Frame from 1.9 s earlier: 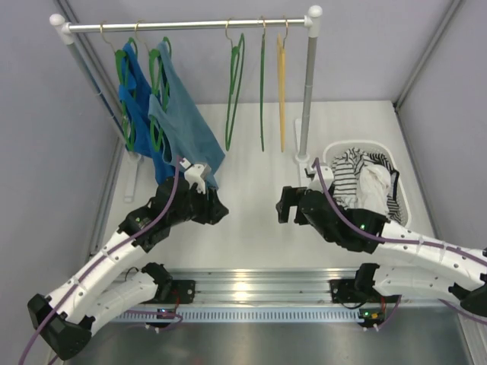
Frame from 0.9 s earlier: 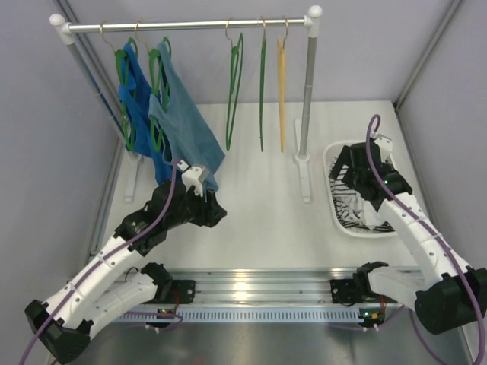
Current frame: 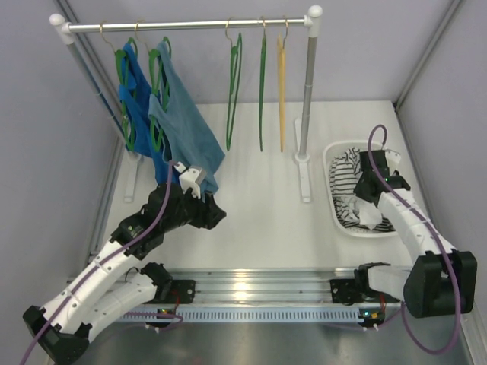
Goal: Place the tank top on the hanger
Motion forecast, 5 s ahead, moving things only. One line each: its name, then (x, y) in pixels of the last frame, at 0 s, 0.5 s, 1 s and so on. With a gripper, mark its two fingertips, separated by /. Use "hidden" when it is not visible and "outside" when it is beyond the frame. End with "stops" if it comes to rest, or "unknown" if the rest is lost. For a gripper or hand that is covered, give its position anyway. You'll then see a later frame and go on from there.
white tank top: (371, 198) (360, 184) (300, 209) (280, 223) stops
robot's left gripper: (212, 209)/(225, 213) (211, 209)/(225, 213) (202, 204)/(217, 207) (202, 207)/(217, 209) (219, 213)/(232, 218) (222, 215)/(234, 219) (223, 215)/(235, 219) (224, 215)/(236, 220) (224, 215)/(236, 220) (224, 215)/(235, 220) (228, 211)/(240, 216)
robot's right gripper: (364, 194)/(365, 194) (359, 144)/(360, 144) (268, 186)/(269, 186) (254, 217)/(269, 215) (321, 204)/(330, 208) (347, 205)/(356, 209) (345, 218)/(353, 222) (345, 222)/(353, 226) (347, 219)/(355, 223) (347, 223)/(355, 227) (345, 212)/(346, 212)

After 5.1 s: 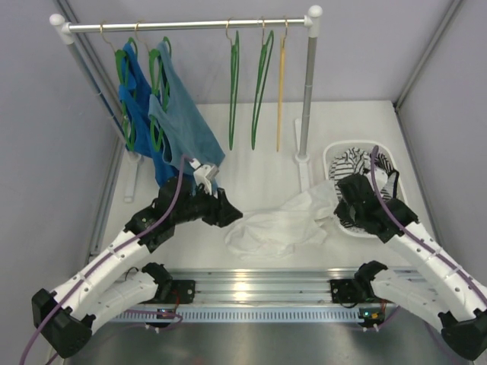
white tank top: (282, 224) (279, 225) (279, 225) (279, 225) (279, 225) (279, 225) (278, 226) (278, 225) (277, 225) (271, 224) (266, 206)
robot's left gripper: (230, 209)/(242, 214) (253, 205)/(263, 212) (275, 217)/(285, 224) (282, 213)/(292, 218) (288, 212)/(289, 212) (285, 212)/(285, 212) (278, 213)/(278, 213) (272, 215)/(272, 215) (270, 215)/(270, 215) (256, 190)/(256, 190) (222, 149)/(222, 149)
robot's right gripper: (339, 209)/(340, 209) (293, 206)/(293, 206) (283, 202)/(283, 202) (283, 202)/(283, 202) (282, 203)/(282, 203) (287, 202)/(300, 206) (338, 207)/(346, 212) (331, 205)/(339, 211) (334, 206)/(334, 206) (340, 189)/(340, 190) (330, 155)/(330, 155)

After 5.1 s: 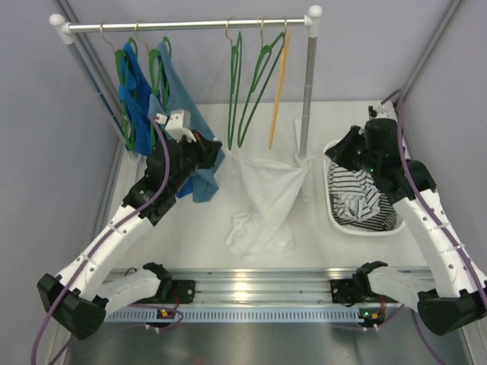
white tank top: (266, 204) (263, 186) (260, 205) (259, 210) stops
robot's left gripper: (220, 143)/(220, 143) (214, 121)/(214, 121) (220, 205)/(220, 205) (214, 239)/(217, 238) (208, 236)/(214, 232) (200, 199)/(208, 197) (188, 122)/(204, 122) (210, 78)/(227, 78) (215, 74)/(232, 75) (225, 78)/(236, 79) (231, 75)/(232, 75)
robot's right gripper: (327, 152)/(327, 152) (316, 121)/(316, 122) (298, 211)/(299, 211) (295, 243)/(299, 244) (299, 239)/(311, 241) (321, 220)/(330, 224) (325, 222)/(335, 226) (321, 216)/(331, 219) stops

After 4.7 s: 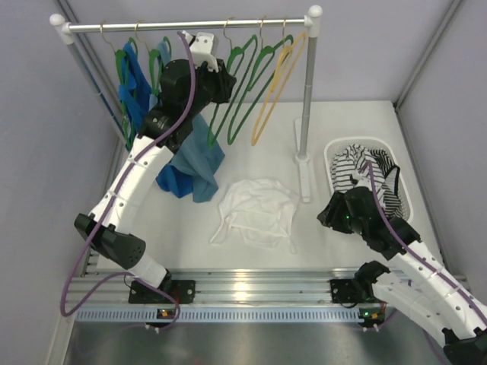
green hanger: (233, 85) (234, 83) (224, 84) (210, 110) (200, 172) (212, 198) (223, 220) (229, 224) (239, 226) (247, 225) (257, 225)
robot's left gripper: (228, 77)/(234, 78) (230, 73)/(231, 73) (220, 75)/(220, 75) (205, 103)/(205, 103) (197, 164)/(197, 164) (213, 202)/(214, 203) (219, 213)/(220, 213) (225, 217)/(225, 217) (232, 219)/(233, 219) (245, 216)/(245, 216) (251, 218)/(251, 219)
robot's right gripper: (319, 216)/(330, 219) (320, 215)/(330, 218) (321, 215)/(331, 218) (318, 216)/(328, 218) (305, 219)/(315, 220) (294, 240)/(301, 239) (293, 244)/(295, 244) (299, 231)/(300, 231) (301, 225)/(301, 225) (299, 219)/(299, 219) (300, 216)/(300, 216)

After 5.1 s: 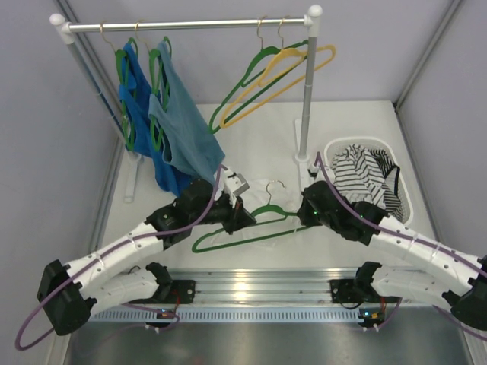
green hanger: (260, 227) (264, 224) (270, 225) (273, 226) (275, 227) (278, 229) (279, 230) (280, 230) (281, 230) (282, 230) (285, 228)
robot's left gripper: (255, 220)/(255, 220) (259, 217)/(259, 218) (266, 219)/(267, 220) (267, 221)/(268, 221) (269, 223)/(269, 223) (270, 223)/(272, 225) (253, 210)/(262, 215) (218, 220)/(227, 219) (207, 244)/(217, 243) (212, 241)/(221, 241) (219, 235)/(219, 235)
robot's right gripper: (299, 213)/(299, 213) (298, 212)/(299, 212) (298, 211)/(301, 211) (281, 204)/(294, 202) (273, 202)/(285, 200) (277, 201)/(278, 201) (275, 204)/(275, 204) (278, 204)/(279, 204) (279, 204)/(280, 204) (280, 205)/(281, 204) (286, 203)/(287, 202)

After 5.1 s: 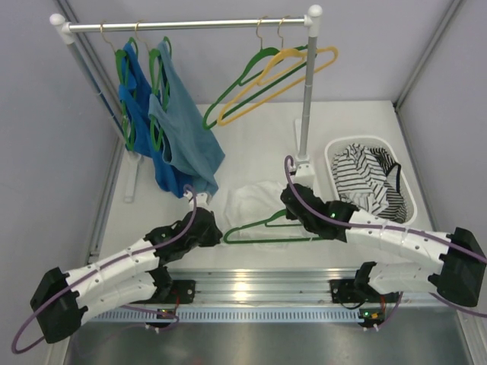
green hanger: (286, 227) (285, 223) (283, 217) (281, 203) (278, 189) (274, 177) (270, 167) (269, 168) (265, 174) (255, 181) (244, 182)
robot's left gripper: (221, 234)/(221, 234) (223, 232)/(223, 232) (233, 216)/(233, 216) (245, 202)/(245, 202) (245, 186)/(246, 186) (232, 167)/(243, 171) (225, 165)/(237, 177) (231, 185)/(241, 197) (233, 201)/(233, 201) (229, 210)/(230, 210) (224, 214)/(224, 214)
robot's right gripper: (288, 202)/(289, 202) (288, 197)/(289, 197) (284, 193)/(285, 193) (279, 175)/(280, 175) (277, 165)/(278, 164) (272, 144)/(273, 144) (261, 139)/(261, 138) (259, 140)/(260, 140) (256, 146)/(257, 145) (246, 158)/(258, 150) (238, 163)/(265, 146)

